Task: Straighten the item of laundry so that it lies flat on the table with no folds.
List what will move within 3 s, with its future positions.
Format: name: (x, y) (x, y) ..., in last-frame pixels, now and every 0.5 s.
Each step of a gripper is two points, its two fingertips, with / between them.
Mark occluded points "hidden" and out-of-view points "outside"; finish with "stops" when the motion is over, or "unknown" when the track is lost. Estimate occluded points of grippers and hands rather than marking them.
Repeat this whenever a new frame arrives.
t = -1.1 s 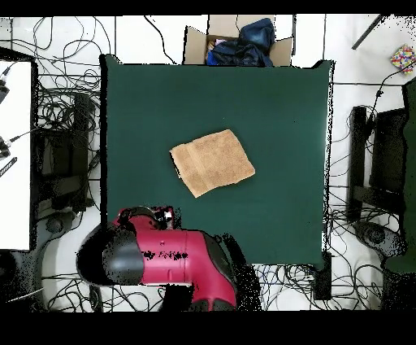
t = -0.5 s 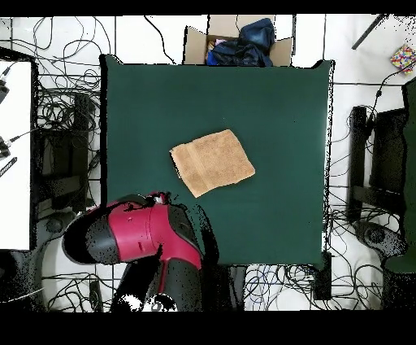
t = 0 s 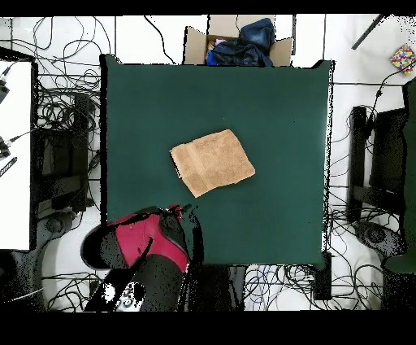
gripper: (174, 209)/(186, 206) (197, 215)/(206, 213) (215, 223)/(220, 221) (211, 230)/(215, 231) (204, 236)/(208, 239) (200, 234)/(203, 237) (193, 238)/(194, 241)

